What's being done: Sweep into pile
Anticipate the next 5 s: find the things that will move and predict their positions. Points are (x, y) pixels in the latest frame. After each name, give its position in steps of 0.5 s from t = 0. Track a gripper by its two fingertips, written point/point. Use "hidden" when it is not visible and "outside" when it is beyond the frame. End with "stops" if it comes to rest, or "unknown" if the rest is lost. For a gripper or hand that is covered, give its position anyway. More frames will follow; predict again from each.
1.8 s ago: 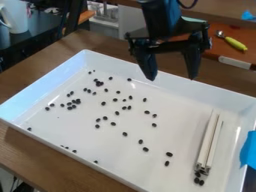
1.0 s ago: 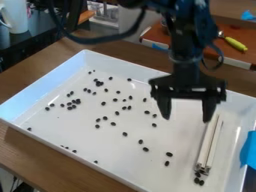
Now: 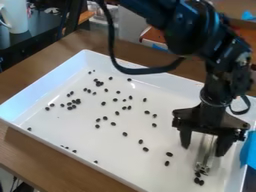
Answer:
silver aluminum bar: (210, 142) (201, 140) (175, 129) (148, 118) (120, 108) (107, 110) (103, 122) (108, 137) (152, 140) (187, 143) (210, 164)
black beans: (113, 117) (113, 117) (112, 117) (110, 116) (103, 113) (97, 112) (91, 110) (86, 109) stops
black robot gripper: (186, 148)/(219, 156) (191, 145)/(210, 149) (166, 133)/(183, 137) (140, 121)/(156, 126) (113, 110)/(128, 114) (99, 112)/(114, 117) (95, 123)/(109, 129) (99, 137)/(115, 144) (141, 141)/(161, 149) (173, 146)/(195, 154) (196, 166)/(219, 173)

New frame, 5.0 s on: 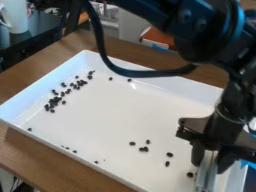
silver aluminum bar: (210, 164) (209, 176) (204, 178) (163, 159) (136, 138) (99, 122) (81, 122) (69, 125) (81, 132) (116, 146) (120, 157)
black beans: (88, 110) (88, 110) (87, 110) (82, 108) (77, 106) (71, 104) (66, 107) (61, 112) (59, 115) stops
white plastic tray: (136, 126) (136, 126) (136, 126) (136, 126) (136, 126) (136, 126) (136, 129) (135, 133) (135, 135) stops
black robot gripper: (196, 166)/(219, 173) (197, 179)/(220, 183) (191, 180)/(213, 184) (150, 161)/(171, 168) (126, 140)/(143, 147) (91, 123)/(106, 130) (73, 123)/(87, 130) (60, 126)/(76, 133) (72, 132)/(89, 140) (107, 147)/(125, 154) (111, 160)/(129, 167)

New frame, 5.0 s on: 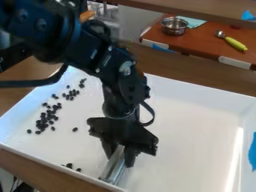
silver aluminum bar: (120, 157) (96, 145) (71, 132) (65, 122) (96, 103) (111, 99) (111, 100) (95, 94) (70, 100) (64, 106) (77, 132)
black beans: (59, 115) (56, 114) (54, 113) (52, 113) (52, 113) (52, 111) (54, 107) (53, 104) (49, 108) (46, 111) (46, 111)
white plastic tray: (135, 135) (134, 135) (132, 135) (132, 135) (132, 135) (132, 134) (132, 132) (132, 130) (131, 133) stops
black robot gripper: (111, 160)/(129, 167) (86, 147)/(103, 154) (62, 135)/(77, 142) (54, 125)/(69, 132) (87, 106)/(104, 110) (103, 101)/(119, 104) (103, 102)/(119, 106) (87, 96)/(102, 99) (62, 100)/(77, 104) (56, 107)/(73, 112) (67, 133)/(84, 139)

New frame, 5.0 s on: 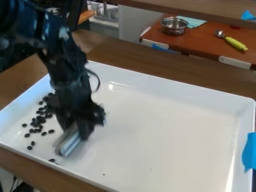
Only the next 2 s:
silver aluminum bar: (77, 132) (70, 132) (66, 129) (68, 121) (70, 113)
black beans: (46, 111) (46, 111) (45, 112) (43, 112) (41, 113)
black robot gripper: (67, 133)/(84, 139) (59, 134)/(75, 141) (55, 131)/(71, 138) (58, 122)/(75, 128) (60, 113)/(78, 119)

